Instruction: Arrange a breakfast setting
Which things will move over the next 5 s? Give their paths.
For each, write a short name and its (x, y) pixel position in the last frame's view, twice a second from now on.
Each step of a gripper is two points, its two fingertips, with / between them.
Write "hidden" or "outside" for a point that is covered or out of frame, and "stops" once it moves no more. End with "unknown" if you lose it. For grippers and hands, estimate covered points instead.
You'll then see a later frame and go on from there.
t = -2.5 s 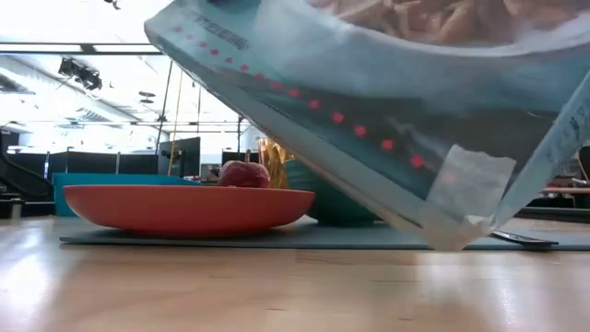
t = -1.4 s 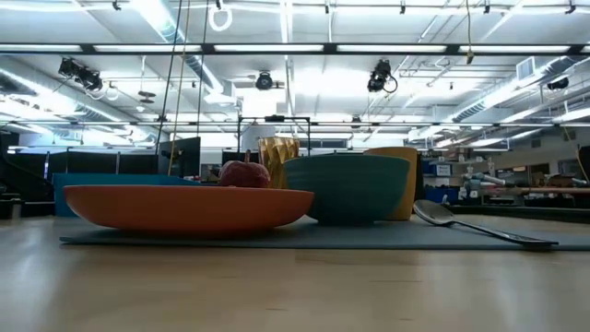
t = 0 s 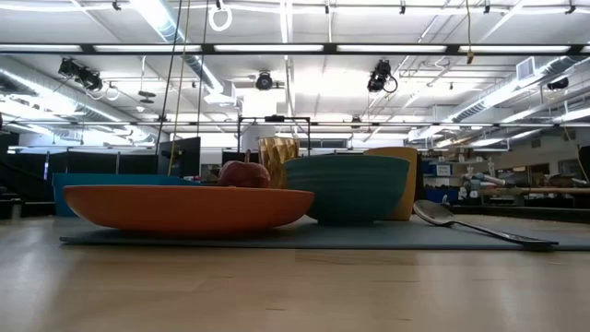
light blue cinnamon cereal bag: hidden hidden hidden hidden hidden hidden hidden hidden (461, 32) (466, 26) (424, 15)

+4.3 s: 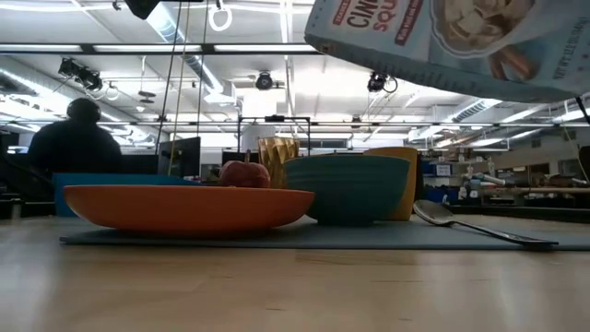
light blue cinnamon cereal bag: (459, 33) (468, 16) (383, 17) (393, 35) (438, 43) (440, 57) (422, 61) (409, 61) (400, 63) (391, 63) (382, 63)
robot's left gripper: outside outside outside outside outside (269, 58)/(276, 38) (261, 75)/(267, 62) (251, 68)/(256, 56) (244, 73)/(248, 61) (239, 69)/(242, 57) (234, 65)/(236, 52)
robot's right gripper: outside outside outside outside outside outside/(488, 8) outside outside outside outside outside

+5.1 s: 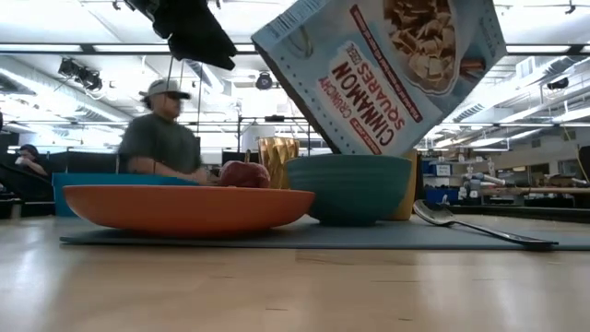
light blue cinnamon cereal bag: (381, 63) (378, 62) (376, 62) (373, 62) (391, 59) (410, 56) (419, 55) (398, 57) (400, 47) (425, 44) (457, 31)
robot's left gripper: (233, 66)/(235, 54) (229, 69)/(230, 58) (229, 69)/(230, 58) (229, 69)/(230, 58) (229, 69)/(231, 58) (226, 42)/(224, 26) (232, 15)/outside (231, 16)/outside (233, 6)/outside outside outside

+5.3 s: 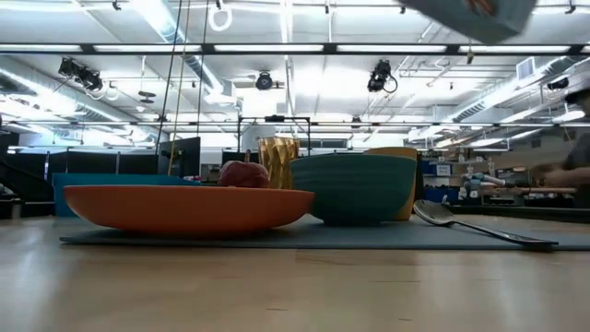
light blue cinnamon cereal bag: (475, 14) (421, 11) (388, 9) (384, 3) hidden hidden hidden hidden hidden hidden hidden

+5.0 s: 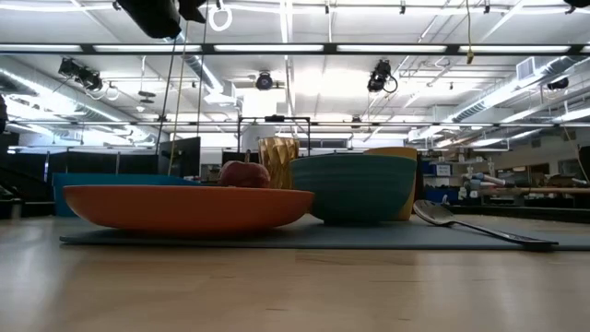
light blue cinnamon cereal bag: hidden hidden hidden (419, 9) (438, 24) (441, 42) (402, 52) (383, 58) (372, 59) (383, 56) (408, 52)
robot's left gripper: outside outside outside outside (267, 28)/(262, 8) (265, 62)/(263, 45) (252, 75)/(249, 61) (233, 68)/(229, 53) (231, 57)/(226, 41) (232, 56)/(228, 40) (233, 49)/(227, 31)

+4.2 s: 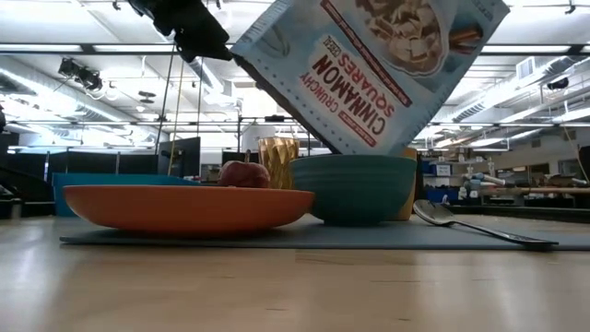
light blue cinnamon cereal bag: (369, 58) (393, 54) (418, 50) (442, 46) (481, 20) (464, 15) (449, 16) (446, 15) (445, 12) (443, 12) (432, 15)
robot's left gripper: (232, 57)/(227, 41) (232, 56)/(228, 40) (236, 38)/(229, 19) (271, 17)/outside (324, 59)/(323, 44) outside outside outside outside outside outside

